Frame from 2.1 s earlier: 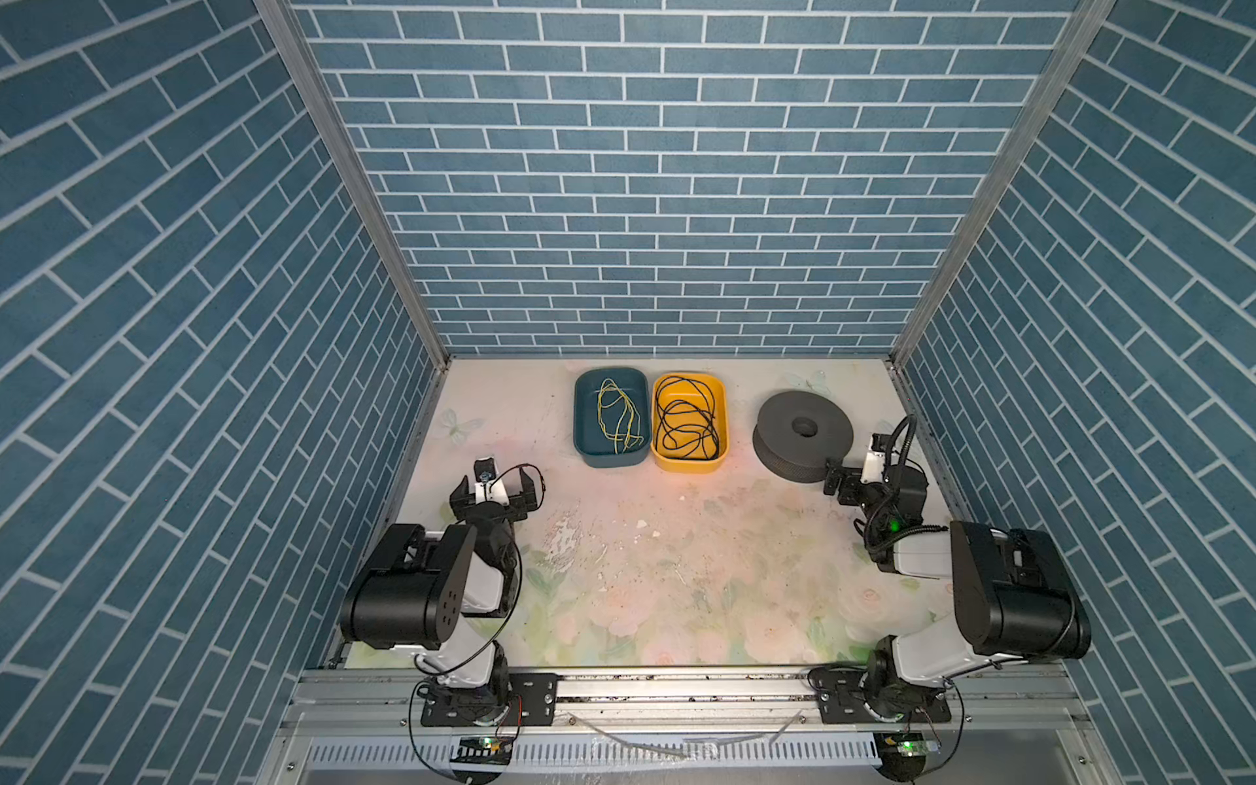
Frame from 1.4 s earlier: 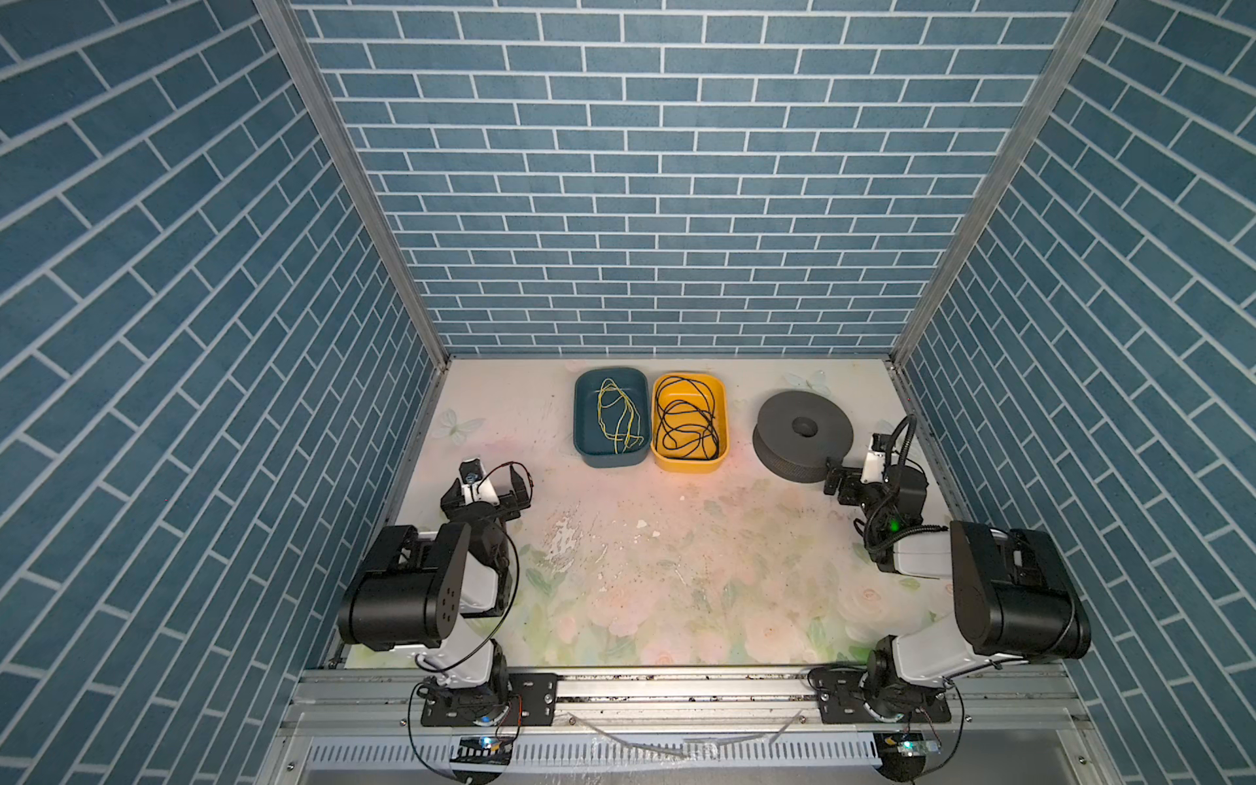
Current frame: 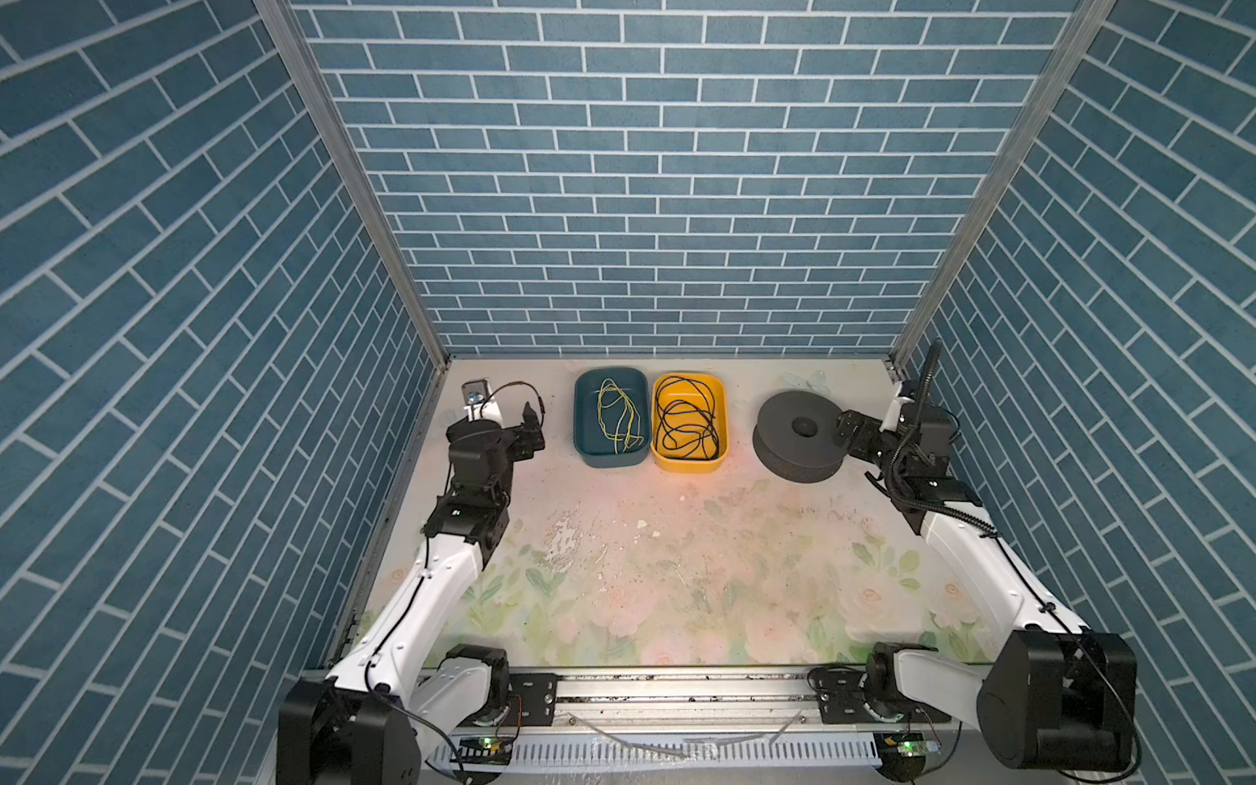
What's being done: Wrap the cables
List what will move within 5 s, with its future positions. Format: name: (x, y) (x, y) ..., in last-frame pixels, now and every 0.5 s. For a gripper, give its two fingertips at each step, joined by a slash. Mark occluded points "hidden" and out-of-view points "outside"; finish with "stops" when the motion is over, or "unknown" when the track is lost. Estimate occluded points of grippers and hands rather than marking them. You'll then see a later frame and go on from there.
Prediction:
robot's left gripper: (479, 414)/(530, 406) (532, 435)/(574, 435) (551, 471)/(584, 473) (553, 474)/(587, 476) (555, 475)/(589, 476) (557, 473)/(590, 475) (557, 473)/(590, 475) (558, 474)/(590, 476) (559, 473)/(591, 475) (557, 470)/(589, 471) (555, 462)/(585, 461)
robot's right gripper: (838, 416)/(884, 432) (788, 429)/(826, 441) (792, 443)/(828, 457) (763, 421)/(793, 433) (704, 408)/(734, 413) (685, 422)/(713, 423) (682, 439)/(710, 439) (691, 443)/(698, 443) (691, 418)/(692, 418) (680, 401)/(681, 401) (699, 411)/(700, 410)

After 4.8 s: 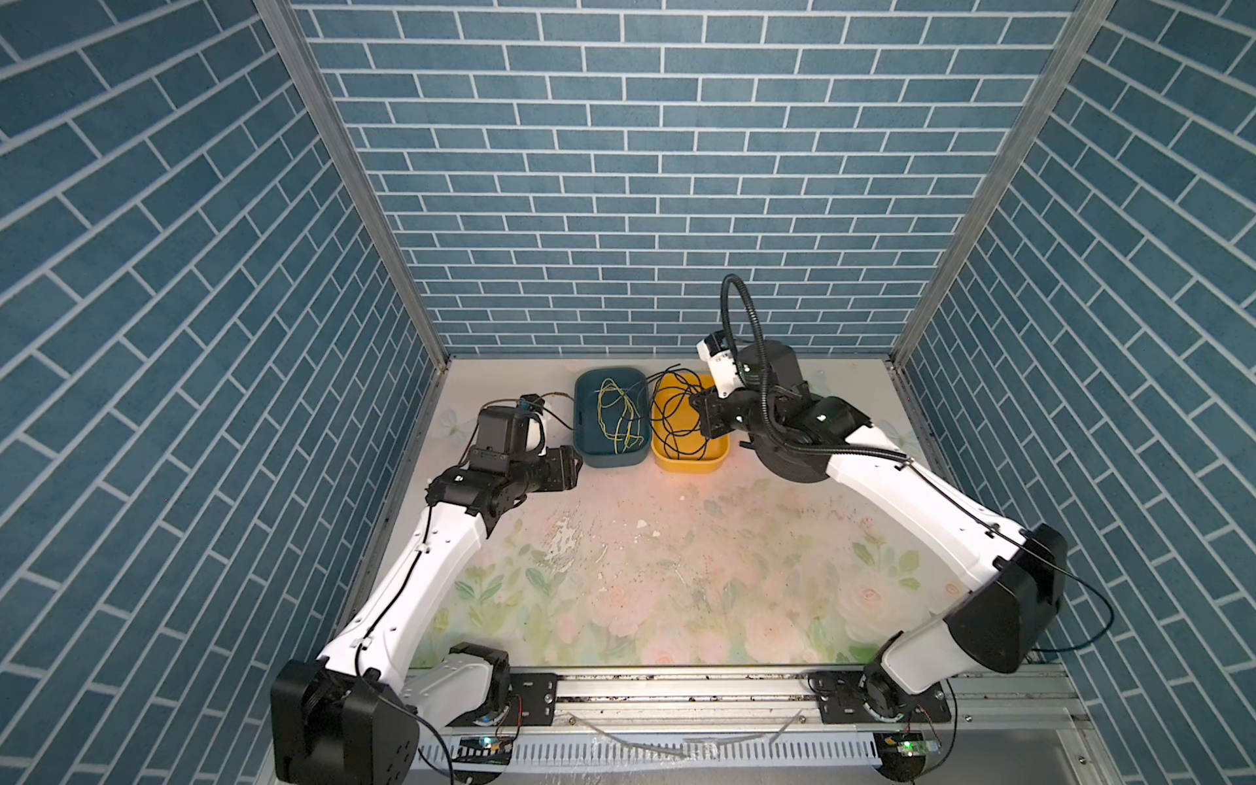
black cable: (679, 412) (681, 453) (697, 507) (702, 510) (706, 486) (710, 476) (703, 467) (702, 468) (683, 492) (666, 508) (663, 508)
robot's left gripper: (551, 462)/(582, 461) (561, 458)/(590, 456) (565, 458)/(592, 456) (590, 497)/(615, 494) (621, 514)/(648, 514) (647, 519)/(663, 518) (633, 488)/(634, 488) (585, 488)/(586, 488) (588, 487)/(589, 487) (604, 485)/(605, 485) (609, 474)/(610, 473)
robot's right gripper: (690, 401)/(691, 400) (701, 429)/(702, 428) (703, 463)/(703, 462) (708, 465)/(709, 465) (721, 436)/(722, 436) (727, 428)/(728, 427) (746, 428)/(747, 428) (776, 433)/(777, 433) (788, 439)/(793, 439) (738, 458)/(763, 455) (685, 485)/(703, 474)

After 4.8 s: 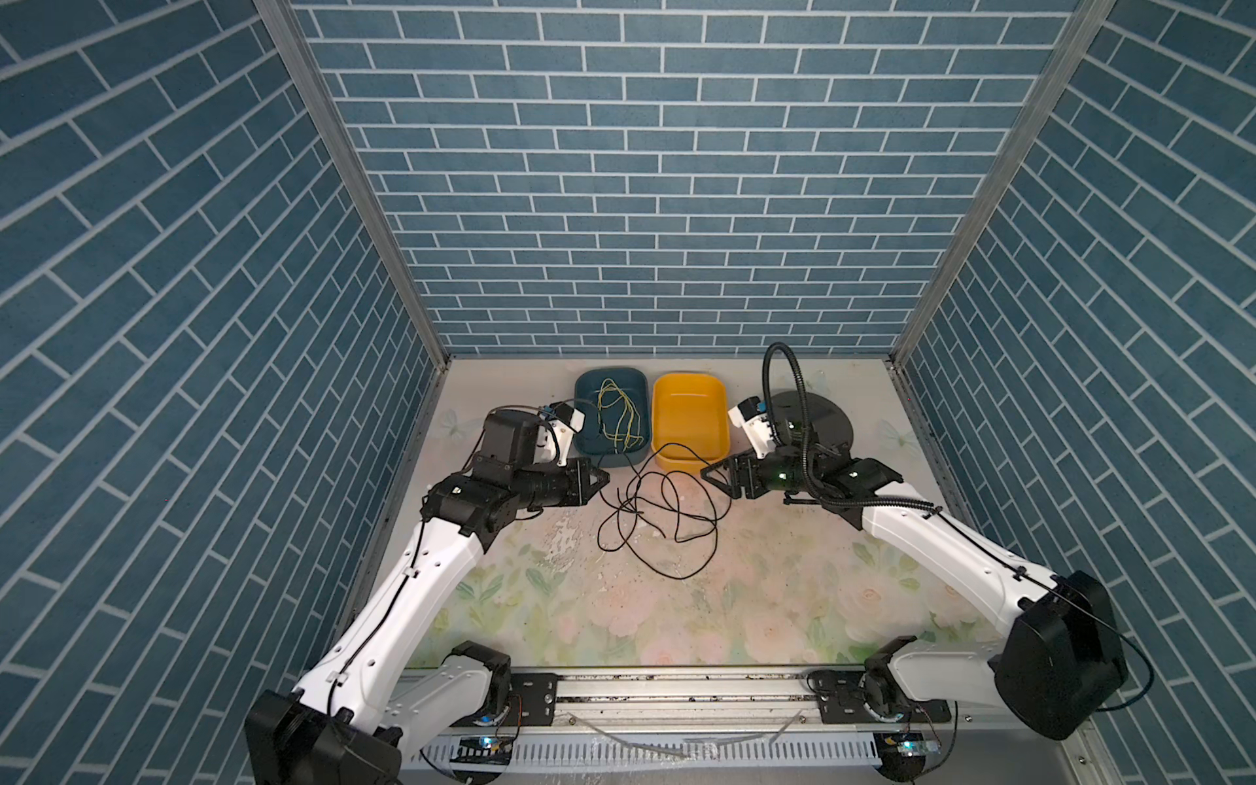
robot's left gripper: (608, 478)/(609, 478) (609, 468)/(610, 468) (611, 466)/(611, 466) (592, 469)/(622, 460) (614, 472)/(642, 476) (628, 466)/(654, 478) (618, 464)/(649, 484) (636, 459)/(656, 472) (633, 454)/(653, 468) (633, 449)/(656, 469) (652, 458)/(654, 460)
robot's right gripper: (702, 474)/(722, 466) (655, 511)/(671, 491) (630, 503)/(640, 490) (642, 486)/(643, 485) (657, 440)/(657, 439) stops

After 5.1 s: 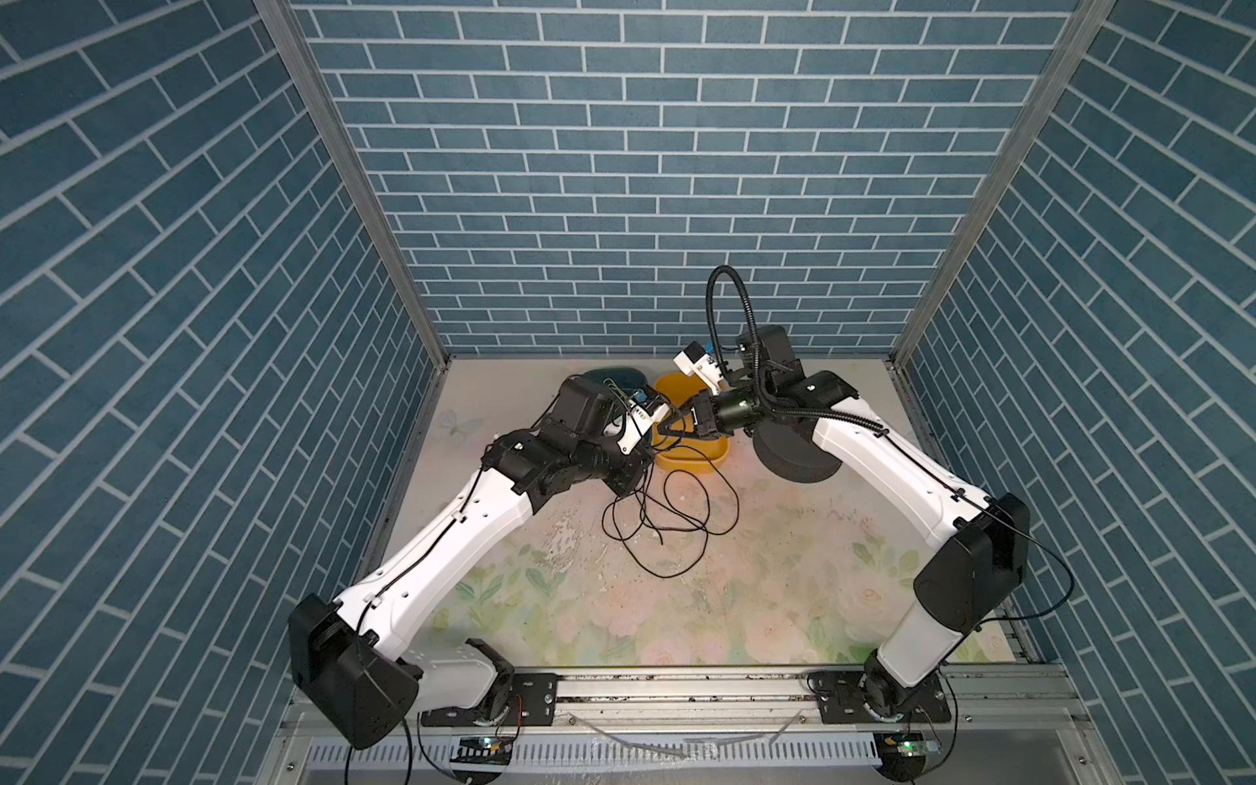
black cable: (665, 498) (665, 497) (665, 498) (665, 500) (664, 508) (660, 510) (658, 512) (657, 512) (656, 512) (692, 491) (721, 485)
robot's left gripper: (652, 459)/(653, 460) (635, 450)/(659, 474) (633, 444)/(660, 476) (658, 454)/(660, 456) (622, 438)/(622, 438) (608, 436)/(608, 436) (607, 428)/(607, 428) (603, 427)/(603, 427) (572, 411)/(572, 411) (528, 382)/(528, 382) (470, 399)/(470, 399)
robot's right gripper: (660, 429)/(660, 429) (662, 427)/(662, 427) (665, 433)/(666, 433) (660, 423)/(661, 423) (667, 437)/(687, 436) (673, 504)/(697, 495) (651, 508)/(676, 499) (611, 516)/(625, 511) (638, 491)/(638, 491) (764, 461)/(764, 461) (846, 449)/(847, 450)

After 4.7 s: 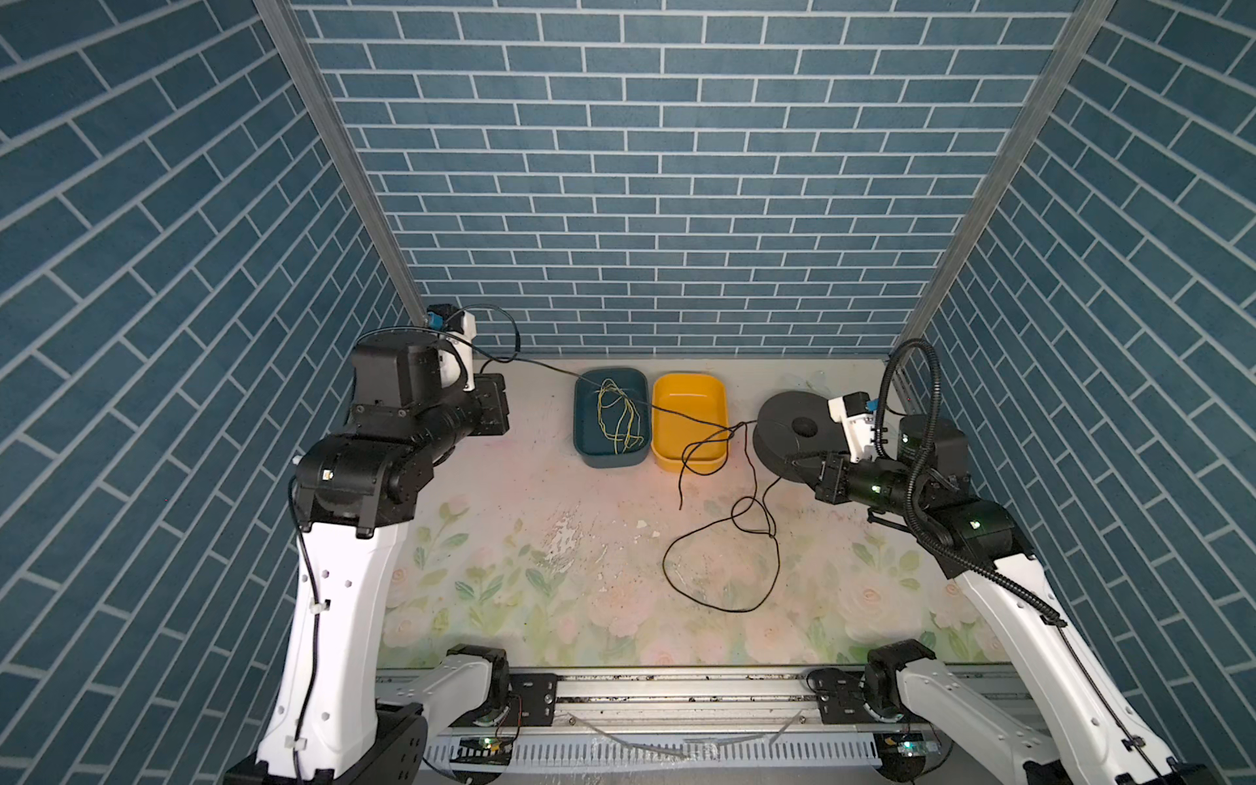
black cable: (706, 483) (730, 486) (754, 489) (722, 514) (722, 514) (722, 514) (722, 514) (722, 514) (724, 510) stops
robot's left gripper: (499, 384)/(499, 384) (465, 404)/(465, 404) (457, 402)/(457, 402) (514, 382)/(515, 382) (529, 378)/(529, 378) (532, 387)/(532, 387) (534, 392)/(534, 392) (535, 394)/(535, 394) (536, 396)/(536, 396) (581, 419)/(581, 419) (612, 420)/(612, 420)
robot's right gripper: (788, 459)/(789, 459) (876, 453)/(877, 454) (920, 466)/(926, 473) (877, 454)/(905, 484) (811, 468)/(835, 485) (755, 509)/(776, 513) (750, 548)/(768, 554) (745, 546)/(753, 550) (749, 551)/(750, 551) (734, 437)/(734, 437) (735, 392)/(735, 392)

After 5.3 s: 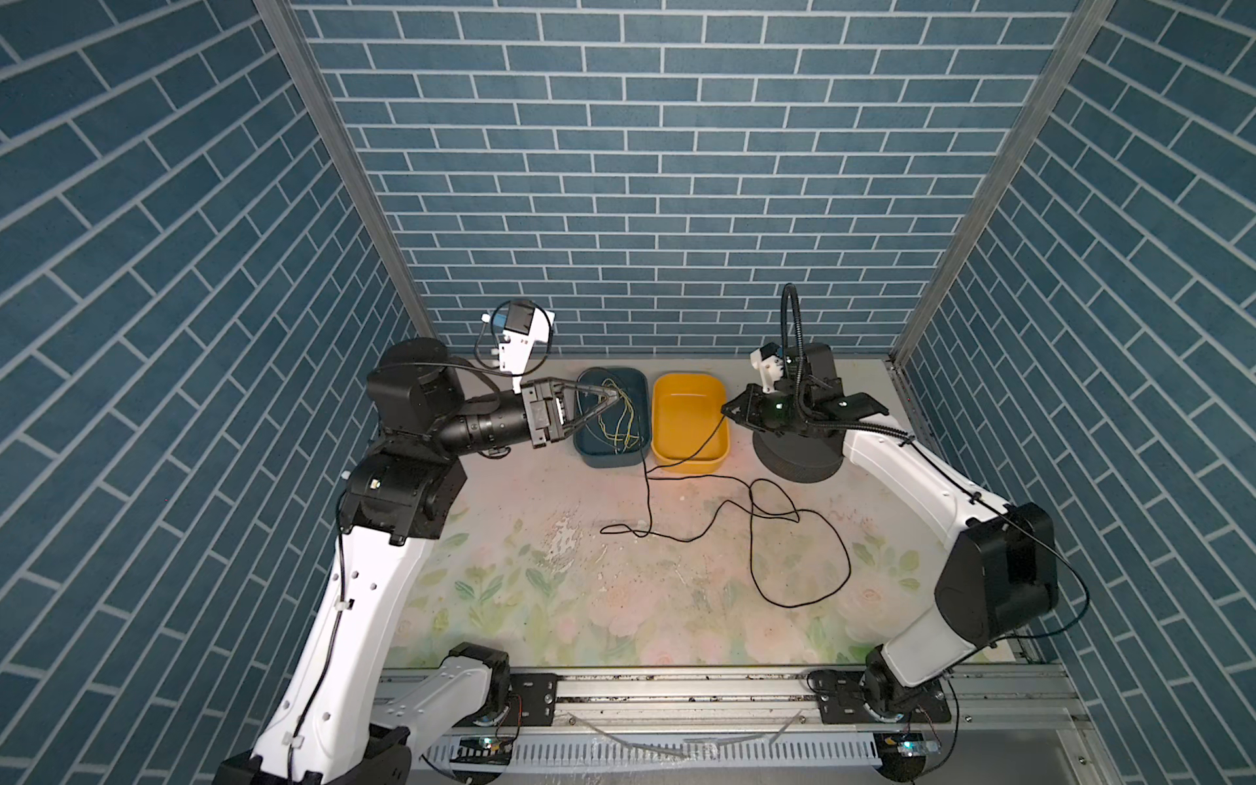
dark grey spool: (803, 434) (803, 434) (803, 434) (803, 434) (803, 434) (803, 434) (807, 431) (799, 435) (761, 452) (723, 469) (677, 488)
robot's left gripper: (618, 393)/(618, 393) (614, 324)/(614, 324) (614, 342)/(614, 342) (603, 384)/(603, 384) (592, 417)/(592, 417) (588, 433)/(588, 433) (589, 435)/(589, 435) (589, 431)/(589, 431) (591, 422)/(591, 422) (586, 392)/(586, 392) (586, 343)/(586, 342)
robot's right gripper: (722, 411)/(722, 411) (726, 445)/(727, 445) (742, 453)/(765, 462) (790, 466)/(820, 485) (817, 454)/(838, 479) (816, 437)/(825, 458) (818, 429)/(818, 430) (838, 424)/(838, 424) (814, 448)/(815, 448) (756, 467)/(757, 466) (668, 502)/(670, 501)

